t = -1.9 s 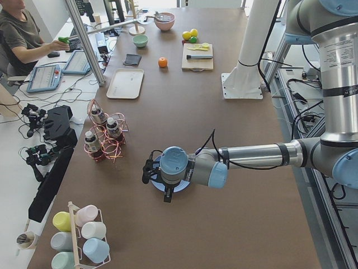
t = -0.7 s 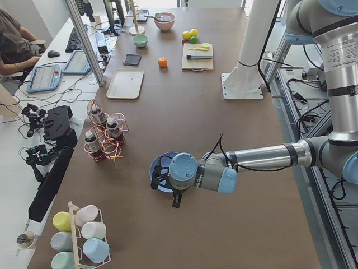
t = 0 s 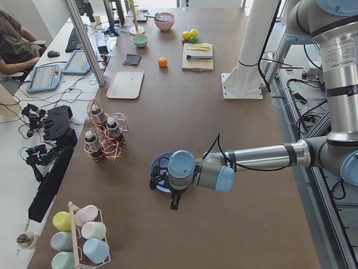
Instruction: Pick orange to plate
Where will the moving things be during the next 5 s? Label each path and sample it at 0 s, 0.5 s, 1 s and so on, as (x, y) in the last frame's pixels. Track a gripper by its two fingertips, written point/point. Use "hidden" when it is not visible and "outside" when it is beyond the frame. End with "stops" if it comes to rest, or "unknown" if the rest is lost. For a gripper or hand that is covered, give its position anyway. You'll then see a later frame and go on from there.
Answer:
left gripper: (174, 209)/(175, 203) (173, 207)/(174, 202) (172, 207)/(173, 201) (172, 206)/(173, 200) (172, 206)/(173, 200) (172, 205)/(173, 200) (168, 207)/(168, 202) (162, 208)/(163, 203) (158, 203)/(159, 197) (159, 203)/(160, 198) (158, 199)/(159, 194)

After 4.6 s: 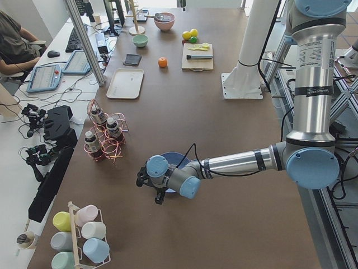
blue plate: (171, 172) (169, 168) (168, 164) (167, 151) (165, 112) (173, 95) (183, 80) (184, 81) stops
left gripper: (159, 203)/(160, 198) (157, 197)/(158, 192) (156, 190)/(157, 186) (157, 173)/(158, 170) (165, 128)/(165, 125) (176, 108)/(177, 105) (188, 91)/(188, 88) (189, 91)/(191, 89) (190, 92)/(193, 90) (184, 95)/(186, 93) (176, 98)/(178, 96)
right gripper: (184, 11)/(183, 10) (183, 11)/(183, 10) (182, 12)/(182, 10) (180, 13)/(179, 11) (172, 17)/(171, 15) (168, 31)/(167, 29) (164, 46)/(164, 44) (162, 54)/(163, 51) (161, 61)/(162, 58) (163, 63)/(164, 60) (166, 63)/(168, 61)

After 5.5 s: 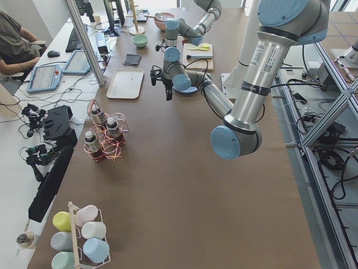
left gripper: (168, 100)/(170, 99) (165, 104)/(167, 103) (162, 109)/(164, 107) (158, 114)/(160, 113) (151, 129)/(152, 126) (146, 160)/(147, 156) (141, 191)/(142, 186) (142, 193)/(143, 187) (143, 194)/(144, 189) (144, 195)/(145, 190) (145, 196)/(145, 191)
right gripper: (169, 64)/(171, 61) (175, 70)/(176, 67) (181, 77)/(182, 73) (184, 78)/(185, 75) (181, 63)/(181, 61) (178, 37)/(178, 35) (175, 11)/(175, 9) (178, 9)/(178, 7) (181, 7)/(181, 6) stops

